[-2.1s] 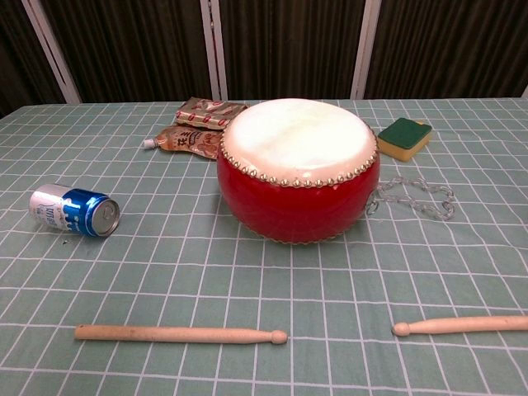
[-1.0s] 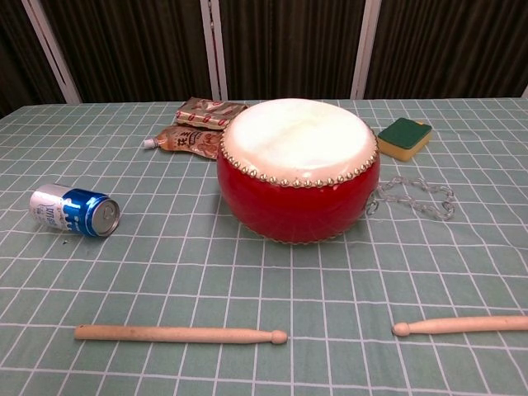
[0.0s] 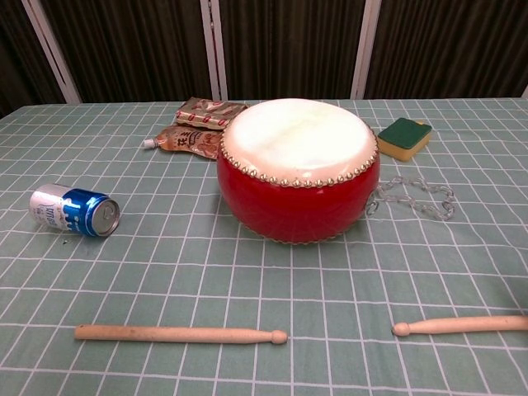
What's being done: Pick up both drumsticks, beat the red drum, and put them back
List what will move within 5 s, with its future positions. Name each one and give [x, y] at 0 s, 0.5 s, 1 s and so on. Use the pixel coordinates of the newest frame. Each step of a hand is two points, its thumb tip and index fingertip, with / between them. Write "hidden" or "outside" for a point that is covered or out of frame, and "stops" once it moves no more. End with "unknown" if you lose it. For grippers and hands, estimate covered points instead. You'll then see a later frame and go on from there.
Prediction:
wooden drumstick: [497, 323] [497, 323] [497, 323] [492, 318] [483, 309] [489, 276] [496, 264] [505, 254] [512, 257] [522, 255] [524, 257]
left robot hand: outside outside outside outside outside outside outside [33, 302]/[49, 270] [79, 326]/[94, 295] [93, 335]/[105, 309] [113, 346]/[124, 321]

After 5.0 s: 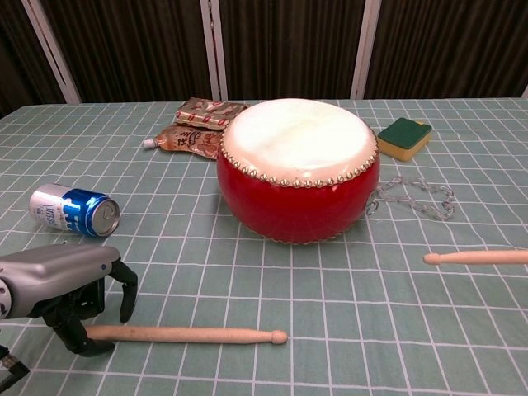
wooden drumstick: [181, 334] [176, 322] [162, 243] [147, 121] [158, 26] [175, 11] [183, 5] hidden [167, 3] [193, 2] [257, 34]
wooden drumstick: [524, 257] [524, 256] [521, 247] [514, 220] [493, 130] [450, 86] [405, 63] [387, 23] [393, 126] [437, 21] [475, 12]
left robot hand: [113, 346]/[124, 321] [113, 336]/[109, 314] [103, 257]/[96, 235] [81, 144]/[68, 119] [92, 54]/[79, 26] [111, 34]/[99, 2] [122, 26]/[111, 0] [117, 15]/[107, 0] [98, 31]/[87, 0] [131, 27]/[122, 0] [195, 50]/[188, 24]
right robot hand: outside outside outside outside outside [522, 95]/[523, 74] [460, 66]/[462, 49] [443, 33]/[446, 21] [441, 139]/[441, 124] [490, 31]/[493, 10] outside

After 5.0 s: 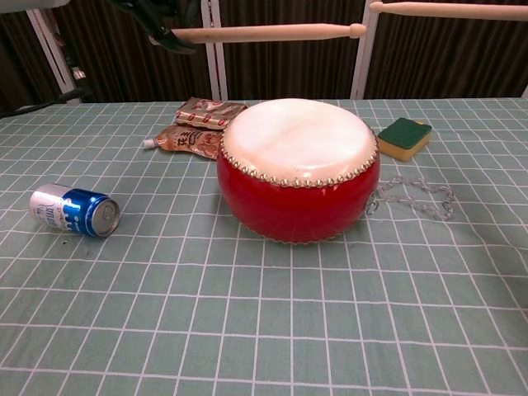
wooden drumstick: [257, 34] [264, 73] [240, 124] hidden hidden hidden hidden hidden [273, 20] [264, 111] [259, 98]
wooden drumstick: [475, 12] [491, 12] [501, 18] hidden hidden [406, 44] [414, 122] [436, 81] [474, 53] [494, 63] [502, 56]
left robot hand: [195, 50]/[188, 24] [204, 90]/[199, 70] [185, 133]/[184, 116] outside outside outside outside outside [221, 29]/[219, 16] [208, 112]/[209, 93] [199, 102]/[199, 82]
right robot hand: outside outside outside outside outside [457, 58]/[458, 41] [463, 129]/[459, 111] [475, 88]/[474, 68] outside outside outside

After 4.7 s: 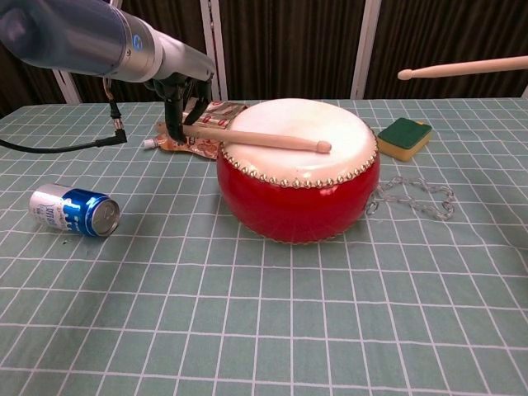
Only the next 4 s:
wooden drumstick: [243, 137] [270, 73] [193, 90] [167, 158] [188, 228] [198, 251] [206, 266] stops
wooden drumstick: [497, 65] [505, 50] [520, 76] [526, 171] [526, 230] [526, 239] [526, 247] [526, 252] [526, 252]
left robot hand: [184, 143]/[187, 125] [209, 75]/[206, 53] [122, 104]/[113, 79] [94, 177]/[84, 153] [124, 239]/[116, 218] [131, 252]/[138, 227] [123, 261]/[147, 220] [79, 246]/[118, 166] [40, 219]/[82, 114]

